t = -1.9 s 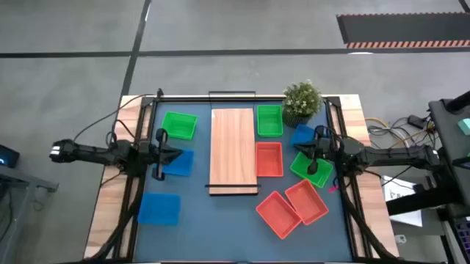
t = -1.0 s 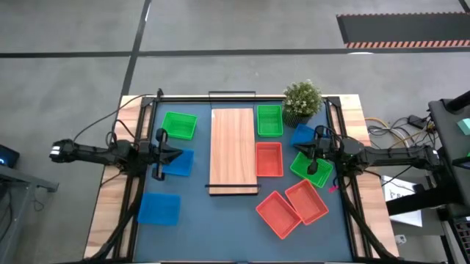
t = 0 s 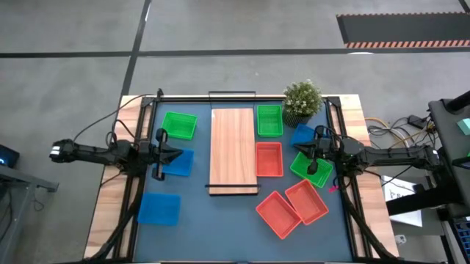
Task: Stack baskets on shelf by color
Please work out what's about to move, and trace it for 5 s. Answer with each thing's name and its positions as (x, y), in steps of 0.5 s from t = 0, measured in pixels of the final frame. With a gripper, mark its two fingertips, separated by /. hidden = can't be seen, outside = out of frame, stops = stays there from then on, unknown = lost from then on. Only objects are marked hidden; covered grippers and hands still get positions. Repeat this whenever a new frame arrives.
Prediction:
robot's left gripper: (184, 153)/(184, 153) (184, 153)/(184, 153) (184, 153)/(184, 153) (180, 149)/(180, 149) (181, 150)/(181, 150) (183, 145)/(183, 145) (173, 134)/(173, 134) (161, 128)/(161, 128) stops
robot's right gripper: (291, 147)/(291, 147) (291, 147)/(291, 147) (291, 147)/(291, 147) (291, 152)/(291, 152) (292, 148)/(292, 148) (291, 147)/(291, 147) (277, 145)/(277, 145) (268, 149)/(268, 149) (272, 151)/(272, 151) (276, 153)/(276, 153) (271, 151)/(273, 150)

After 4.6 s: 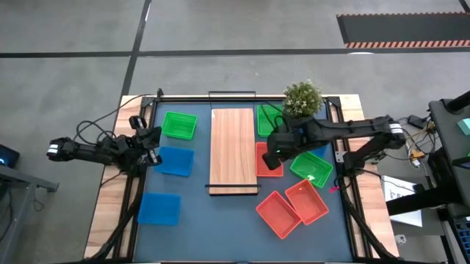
green plastic basket: (269, 121) (269, 121) (269, 121) (269, 121) (269, 121) (269, 121) (265, 122) (261, 123) (252, 127) (237, 126) (229, 124)
robot's right gripper: (277, 155)/(277, 155) (268, 144)/(271, 142) (254, 127)/(260, 124) (256, 122)/(261, 119) (256, 125)/(260, 122) (257, 127)/(260, 125) (258, 126)/(258, 126) (262, 121)/(262, 121) (254, 132)/(254, 132) (241, 133)/(241, 133) (237, 129)/(237, 128)

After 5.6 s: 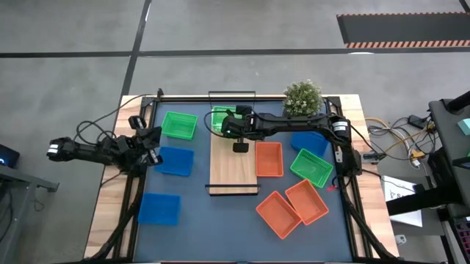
robot's left gripper: (165, 129)/(165, 129) (165, 129)/(165, 129) (165, 130)/(165, 130) (173, 133)/(173, 133) (191, 138)/(191, 138) (207, 150)/(207, 150) (211, 144)/(211, 144) (217, 137)/(217, 137) (218, 133)/(218, 133) (218, 130)/(218, 130) (203, 133)/(203, 133)
robot's right gripper: (236, 127)/(236, 127) (236, 127)/(236, 125) (235, 132)/(236, 128) (237, 156)/(237, 154) (252, 157)/(252, 154) (265, 152)/(265, 150) stops

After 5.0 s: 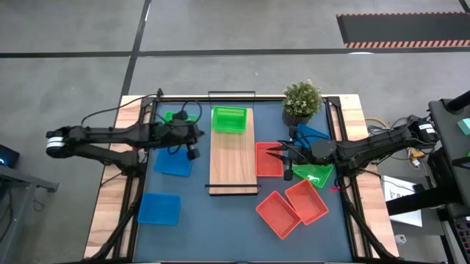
blue plastic basket: (174, 161) (174, 161) (174, 161) (174, 161) (174, 161) (175, 160) (175, 159) (192, 154) (214, 153) (222, 153) (224, 150)
robot's left gripper: (203, 133)/(203, 133) (195, 133)/(195, 133) (195, 160)/(196, 162) (187, 168)/(188, 169) (178, 170)/(178, 177) (175, 170)/(174, 176) (175, 172)/(175, 172) (193, 160)/(193, 160) (217, 162)/(217, 162) (223, 159)/(223, 161) (219, 153)/(219, 159)

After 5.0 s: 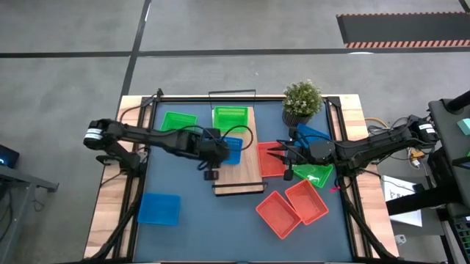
robot's left gripper: (223, 154)/(222, 160) (199, 152)/(199, 153) (213, 154)/(213, 154) (210, 146)/(210, 147) (207, 122)/(207, 122) (211, 124)/(212, 124) (214, 126)/(214, 126) (214, 126)/(215, 126) (213, 142)/(213, 142) stops
robot's right gripper: (267, 152)/(267, 150) (267, 152)/(267, 150) (267, 151)/(267, 149) (267, 151)/(267, 149) (267, 151)/(267, 149) (267, 150)/(268, 148) (267, 150)/(268, 148) (267, 150)/(268, 148) (268, 151)/(268, 149) (268, 159)/(268, 157) (283, 166)/(284, 165)

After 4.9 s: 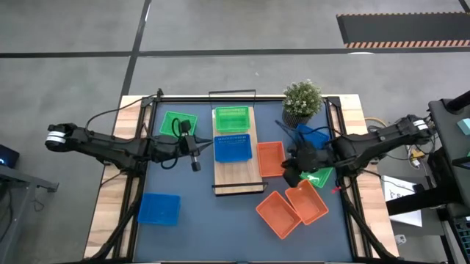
red-orange plastic basket: (272, 159) (272, 159) (272, 159) (272, 159) (273, 159) (278, 151) (286, 157) (287, 158) (280, 164) (278, 167) (277, 169)
robot's right gripper: (281, 166)/(282, 165) (285, 173)/(287, 171) (279, 178)/(279, 171) (274, 179)/(274, 173) (274, 177)/(274, 177) (280, 168)/(280, 168) (300, 172)/(300, 172) (302, 174)/(302, 174) (295, 174)/(295, 174) (297, 181)/(297, 181) (293, 177)/(293, 177)

